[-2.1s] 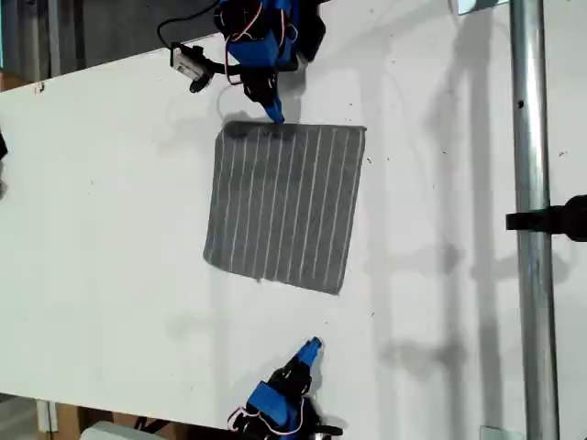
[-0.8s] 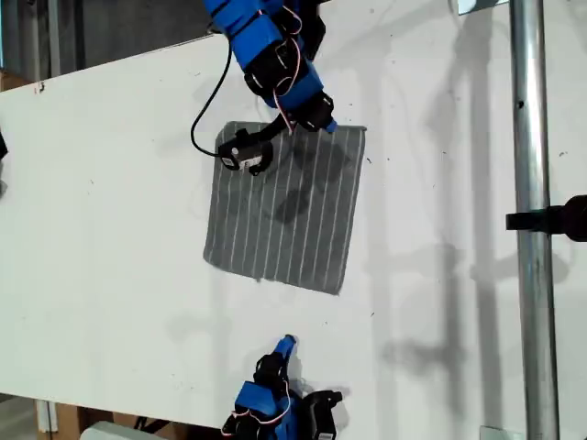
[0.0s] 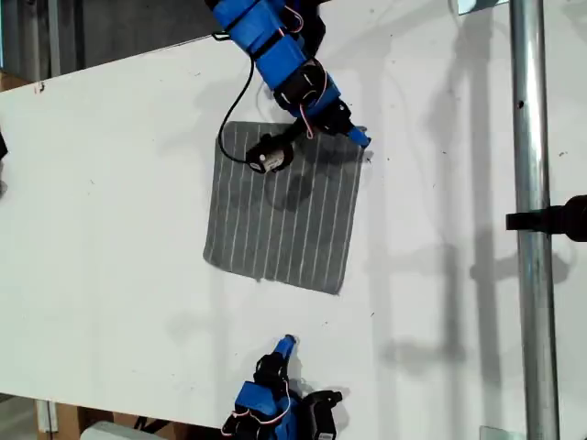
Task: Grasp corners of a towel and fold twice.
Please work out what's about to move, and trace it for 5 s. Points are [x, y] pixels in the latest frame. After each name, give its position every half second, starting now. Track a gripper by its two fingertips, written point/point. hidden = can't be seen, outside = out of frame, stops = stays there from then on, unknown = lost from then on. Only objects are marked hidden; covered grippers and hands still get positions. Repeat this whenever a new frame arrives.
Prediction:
robot's left gripper: [291, 334]/[291, 334] [291, 334]/[291, 334] [290, 334]/[290, 334] [290, 334]/[290, 334] [289, 334]/[289, 334] [284, 332]/[284, 332] [313, 285]/[299, 295] [325, 283]/[307, 296] [330, 280]/[314, 293] [324, 278]/[319, 286] [326, 282]/[326, 282]
robot's right gripper: [338, 125]/[317, 103] [338, 122]/[320, 104] [337, 125]/[320, 107] [335, 132]/[319, 115] [340, 143]/[340, 142] [338, 147]/[337, 147] [336, 150]/[335, 149] [335, 149]/[335, 149] [336, 148]/[335, 147] stops

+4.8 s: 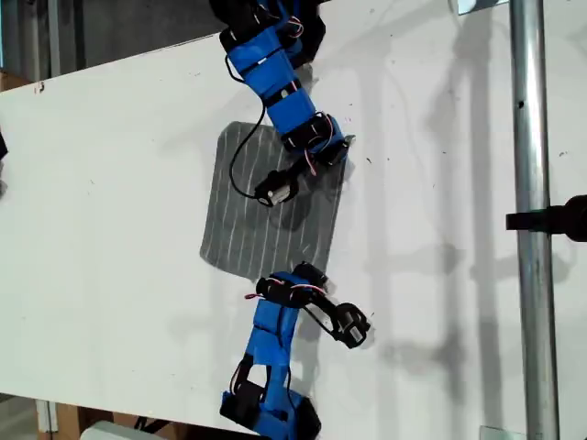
gray striped towel: [274, 206] [290, 205] [269, 205] [251, 201] [249, 200] [255, 201] [261, 199] stops
robot's left gripper: [322, 279]/[322, 279] [333, 289]/[332, 289] [275, 270]/[275, 271] [228, 266]/[228, 266] [223, 266]/[222, 266] [253, 271]/[252, 272] [264, 285]/[256, 296] [257, 298]/[247, 317] [280, 322]/[266, 341] [319, 338]/[304, 351] [317, 344]/[308, 348]
robot's right gripper: [337, 146]/[336, 146] [349, 150]/[348, 149] [282, 153]/[282, 153] [226, 135]/[226, 134] [232, 129]/[232, 128] [268, 128]/[268, 127] [285, 122]/[283, 114] [277, 111]/[273, 93] [273, 110]/[273, 99] [279, 106]/[282, 68] [283, 114]/[284, 74]

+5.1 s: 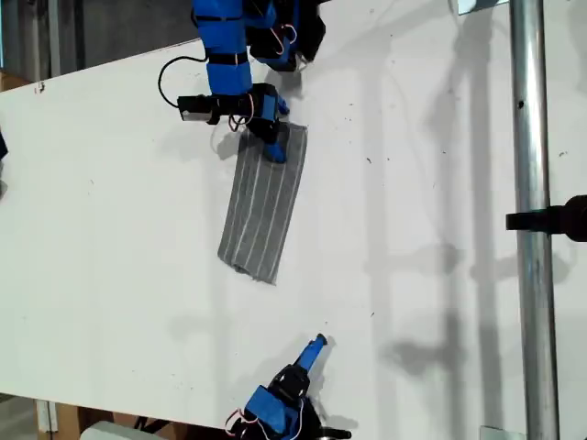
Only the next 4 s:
gray striped towel: [262, 200] [265, 189] [267, 180] [267, 190] [268, 200] [267, 206] stops
robot's left gripper: [317, 344]/[308, 348] [312, 340]/[305, 345] [311, 339]/[304, 344] [311, 339]/[304, 344] [311, 339]/[304, 344] [312, 337]/[307, 342] [305, 336]/[302, 340] stops
robot's right gripper: [282, 114]/[284, 74] [269, 131]/[269, 121] [281, 112]/[281, 111] [266, 150]/[265, 148] [257, 197]/[257, 194] [235, 208]/[236, 183] [246, 153]/[246, 153] [272, 128]/[272, 128] [278, 115]/[278, 113]

